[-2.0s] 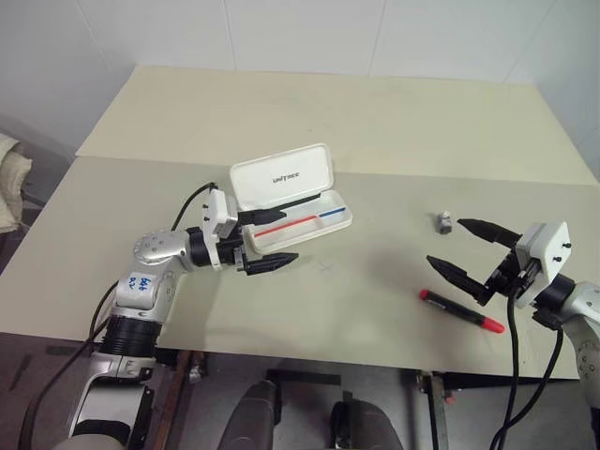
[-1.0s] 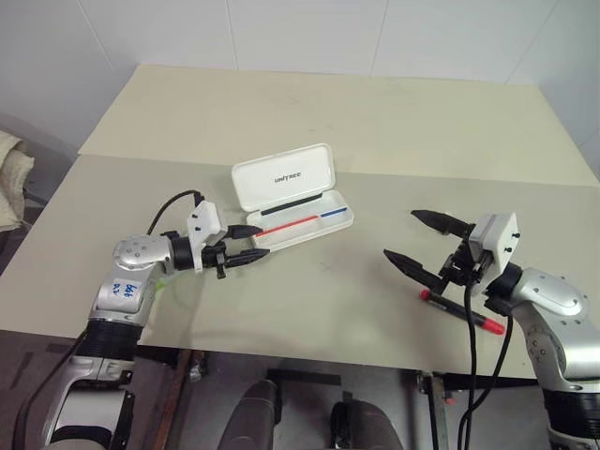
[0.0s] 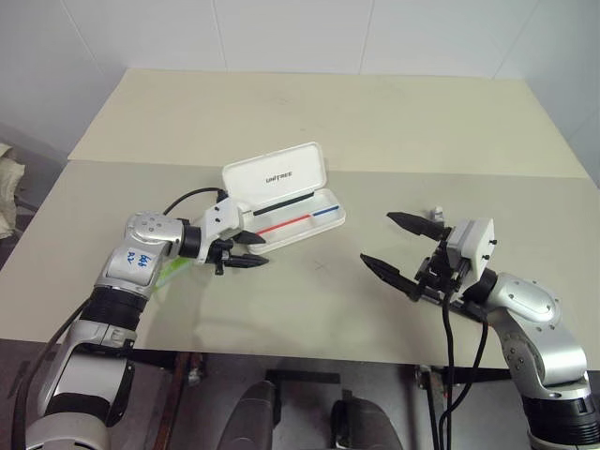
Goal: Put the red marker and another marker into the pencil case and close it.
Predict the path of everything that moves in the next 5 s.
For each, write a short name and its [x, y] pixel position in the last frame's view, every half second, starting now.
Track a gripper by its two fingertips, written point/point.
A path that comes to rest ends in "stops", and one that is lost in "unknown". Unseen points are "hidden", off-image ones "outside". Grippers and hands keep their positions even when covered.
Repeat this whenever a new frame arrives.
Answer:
white pencil case: [283, 198] [280, 198] [296, 210] [315, 224] [335, 239] stops
left gripper: [266, 242]/[269, 261] [272, 243]/[276, 262] [279, 253]/[282, 269] [288, 265]/[290, 278] [297, 278]/[298, 286] [298, 275]/[298, 297] [301, 266]/[299, 307] [306, 269]/[300, 313] [310, 277]/[302, 322] [301, 266]/[293, 313] [286, 252]/[276, 302]
right gripper: [386, 214]/[360, 254] [381, 247]/[369, 294] [389, 238]/[376, 285] [395, 235]/[382, 282] [401, 232]/[388, 278] [398, 233]/[385, 279] [396, 233]/[382, 279] [405, 236]/[390, 280] [416, 238]/[399, 282] [427, 251]/[410, 290] [441, 269]/[426, 302]

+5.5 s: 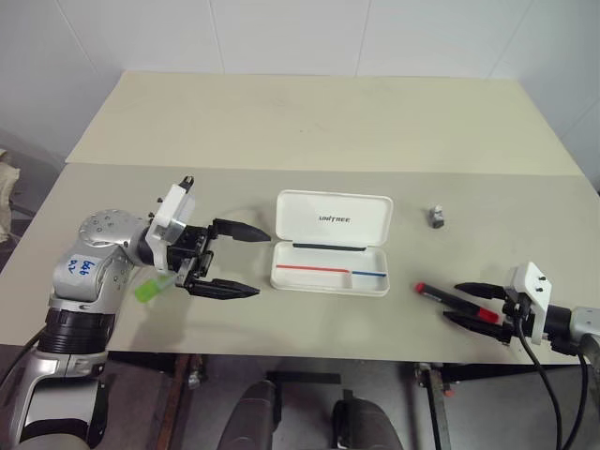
white pencil case: [332, 243] [328, 242] [319, 241] [316, 240] [305, 240] [303, 240] stops
red and black marker: [457, 303] [450, 290] [409, 244] [327, 250] [314, 250] [309, 250] [308, 249] [309, 252] [305, 253] [306, 253] [310, 253]
green highlighter: [162, 280] [157, 282] [148, 284] [144, 288] [134, 296] [132, 297] [131, 295] [130, 297] [127, 302] [127, 302] [140, 292]
small grey eraser: [436, 217] [432, 216] [422, 211] [418, 208] [406, 204] [403, 203] [399, 202] [401, 203] [397, 203] [397, 203] [401, 205]
left gripper: [271, 238]/[260, 292] [266, 232]/[257, 285] [252, 223]/[249, 274] [236, 232]/[237, 280] [228, 232]/[233, 279] [226, 235]/[232, 282] [157, 233]/[186, 273] [97, 286]/[128, 315] [115, 285]/[144, 312] [116, 291]/[139, 309] [133, 289]/[149, 298]
right gripper: [455, 287]/[442, 313] [444, 281]/[439, 291] [404, 238]/[401, 249] [323, 243]/[319, 256] [311, 242]/[308, 258] [293, 217]/[292, 261] [324, 212]/[322, 263] [340, 205]/[335, 254] [344, 229]/[347, 284] [343, 229]/[352, 289] [345, 225]/[352, 283]

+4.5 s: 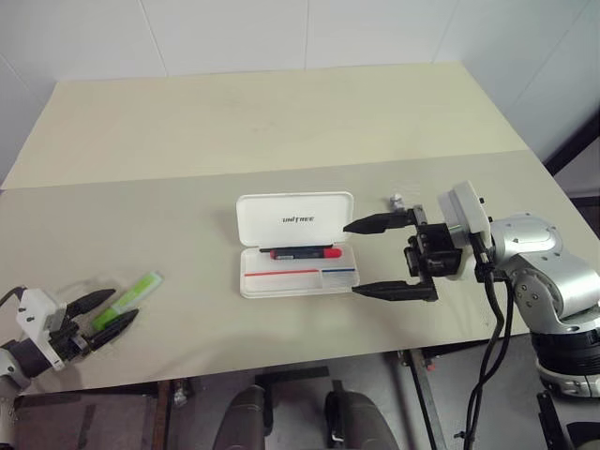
green highlighter: [127, 302] [140, 292] [194, 263] [245, 270] [277, 276] [284, 275] [290, 275] stops
left gripper: [116, 291]/[139, 309] [133, 289]/[149, 298] [189, 256]/[200, 273] [243, 260]/[246, 281] [274, 267]/[277, 288] [282, 267]/[285, 286] [292, 259]/[294, 287] [300, 251]/[301, 292] [285, 223]/[286, 268] [262, 204]/[266, 251] [260, 209]/[265, 256]
right gripper: [343, 229]/[352, 289] [345, 225]/[352, 283] [354, 224]/[355, 278] [369, 226]/[362, 278] [379, 232]/[367, 283] [382, 233]/[369, 284] [384, 230]/[371, 281] [388, 227]/[372, 278] [416, 194]/[381, 215] [412, 204]/[387, 207] [405, 208]/[388, 212]

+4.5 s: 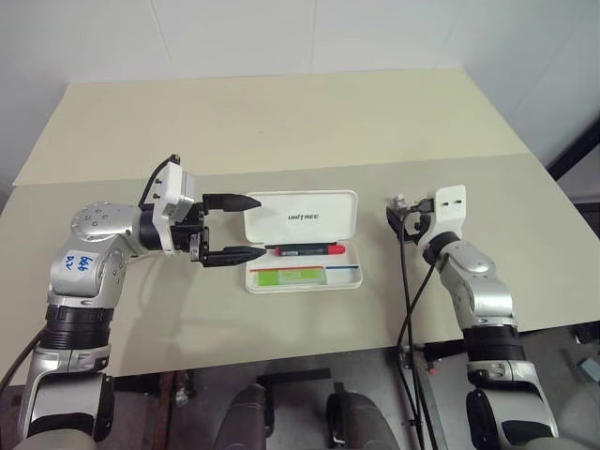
small grey eraser: [400, 205] [396, 208] [392, 211] [364, 245] [330, 270] [337, 276] stops
left gripper: [262, 204]/[266, 251] [260, 209]/[265, 256] [258, 214]/[264, 261] [260, 226]/[264, 273] [264, 233]/[268, 281] [263, 235]/[268, 283] [263, 233]/[268, 280] [256, 229]/[263, 276] [231, 231]/[240, 266] [221, 230]/[225, 240] [220, 214]/[222, 217]
right gripper: [412, 204]/[387, 207] [405, 208]/[388, 212] [397, 211]/[389, 216] [369, 243]/[367, 250] [335, 266]/[334, 275] [345, 272]/[341, 282] [343, 267]/[340, 279] [350, 235]/[348, 275] [400, 217]/[394, 262] [406, 201]/[398, 249] [392, 202]/[385, 250]

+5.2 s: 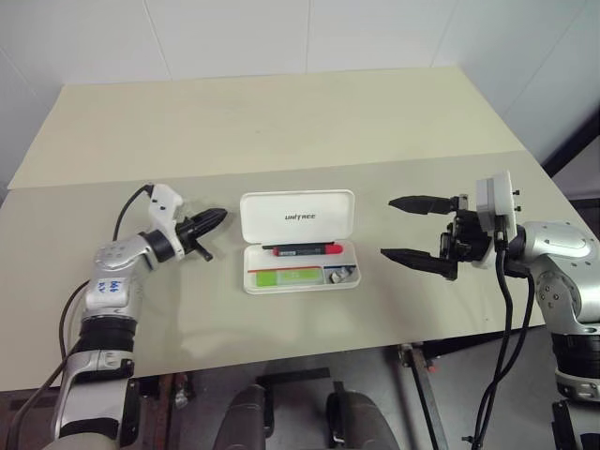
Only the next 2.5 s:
white pencil case: [299, 242] [302, 254] [306, 265] stops
left gripper: [226, 210]/[228, 213] [249, 227]/[250, 230] [273, 245]/[273, 247] [269, 247]/[270, 250] [259, 240]/[259, 243] [236, 233]/[237, 235]

